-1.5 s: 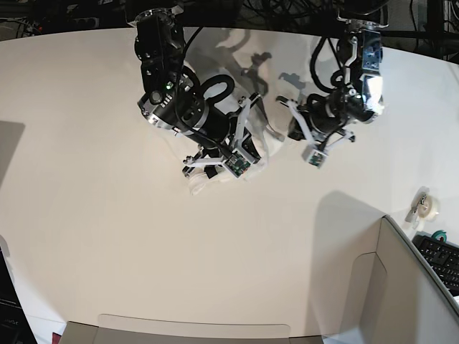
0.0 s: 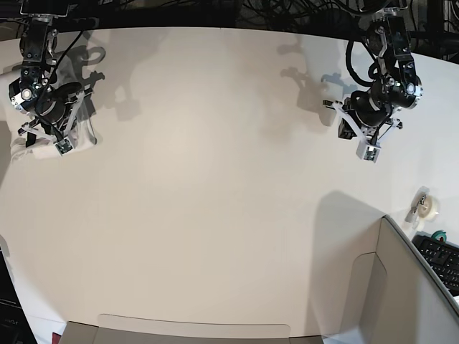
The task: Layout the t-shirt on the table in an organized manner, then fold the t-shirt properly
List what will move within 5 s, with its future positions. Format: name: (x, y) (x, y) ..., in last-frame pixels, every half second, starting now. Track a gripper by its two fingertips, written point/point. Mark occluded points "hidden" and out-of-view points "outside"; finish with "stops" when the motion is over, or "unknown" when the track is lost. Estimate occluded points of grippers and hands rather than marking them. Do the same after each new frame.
folded white t-shirt: (44, 109) (26, 98) (20, 96) stops
left gripper: (27, 146)/(31, 143) (6, 135)/(11, 133) (2, 133)/(7, 133) (6, 142)/(14, 145) outside outside outside outside outside outside outside
right gripper: (340, 137)/(348, 139) (340, 136)/(348, 138) (338, 133)/(347, 135) (340, 126)/(348, 128) (350, 96)/(359, 98) (360, 66)/(369, 69) (368, 29)/(376, 32) outside outside outside outside

